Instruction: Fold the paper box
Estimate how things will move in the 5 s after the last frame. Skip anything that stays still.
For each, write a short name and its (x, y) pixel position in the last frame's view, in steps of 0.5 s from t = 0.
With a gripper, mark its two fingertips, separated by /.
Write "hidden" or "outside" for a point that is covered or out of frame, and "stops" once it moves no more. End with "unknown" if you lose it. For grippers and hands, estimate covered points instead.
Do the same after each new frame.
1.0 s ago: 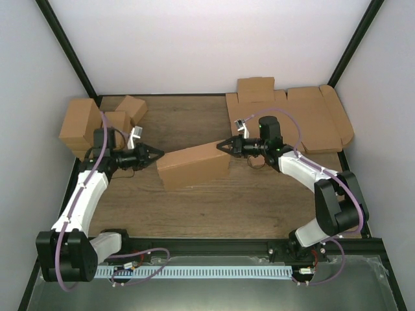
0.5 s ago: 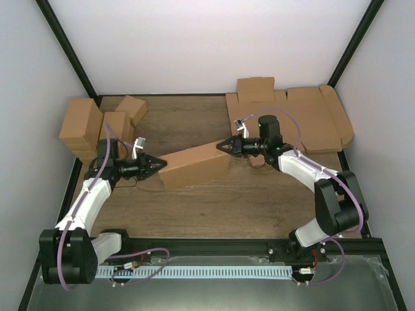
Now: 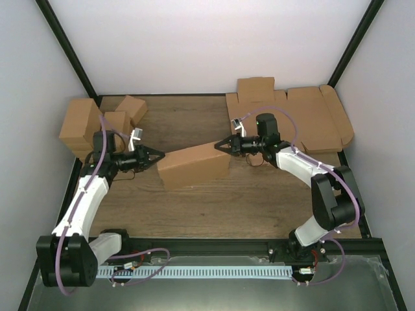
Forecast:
wide folded cardboard box: (194, 165) (194, 165) (194, 166) (195, 167) (198, 180) (197, 182) (197, 182) (195, 180) (188, 174) (181, 171) (175, 167)
robot's left gripper: (164, 155)/(164, 155) (166, 161)/(166, 161) (166, 162)/(166, 162) (166, 165)/(166, 165) (165, 183)/(168, 181) (160, 172)/(177, 166) (157, 174)/(176, 169) (156, 190)/(173, 177) (162, 170)/(181, 161) (182, 171)/(205, 173) (178, 174)/(194, 178)
robot's right gripper: (216, 147)/(216, 147) (216, 144)/(216, 144) (216, 145)/(216, 145) (218, 149)/(218, 149) (231, 183)/(231, 183) (228, 176)/(238, 181) (225, 183)/(237, 191) (220, 175)/(228, 181) (193, 149)/(202, 155) (222, 146)/(234, 151) (230, 145)/(245, 150)

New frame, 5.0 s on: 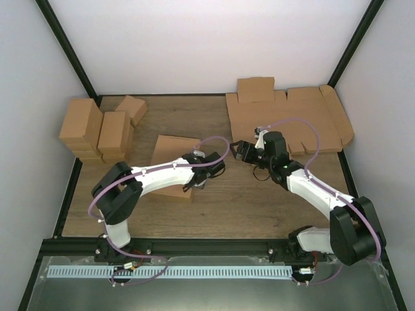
wide folded cardboard box: (174, 167) (163, 153) (154, 137) (148, 134) (147, 134) (143, 135) stops
short stack of narrow cardboard boxes: (116, 137) (116, 137) (115, 137) (112, 136) (112, 136) (107, 136) stops
small cardboard box: (132, 111) (131, 111) (129, 110) (124, 109) (123, 108) (120, 107) stops
robot's left gripper: (179, 174)/(195, 178) (167, 160)/(180, 165) (163, 141)/(176, 146) (155, 137)/(170, 141) (153, 134)/(168, 138) (148, 136)/(165, 140) (148, 136)/(167, 140) (154, 124)/(180, 126) (142, 154)/(166, 156) (112, 147)/(137, 141) (113, 145)/(137, 141)
robot's right gripper: (230, 145)/(245, 150) (231, 147)/(246, 151) (231, 146)/(247, 149) (231, 145)/(247, 148) (233, 145)/(249, 148) (233, 145)/(249, 148) (233, 146)/(249, 149) (245, 138)/(266, 137) (257, 149)/(282, 146) (271, 145)/(295, 144) (269, 148)/(291, 146)

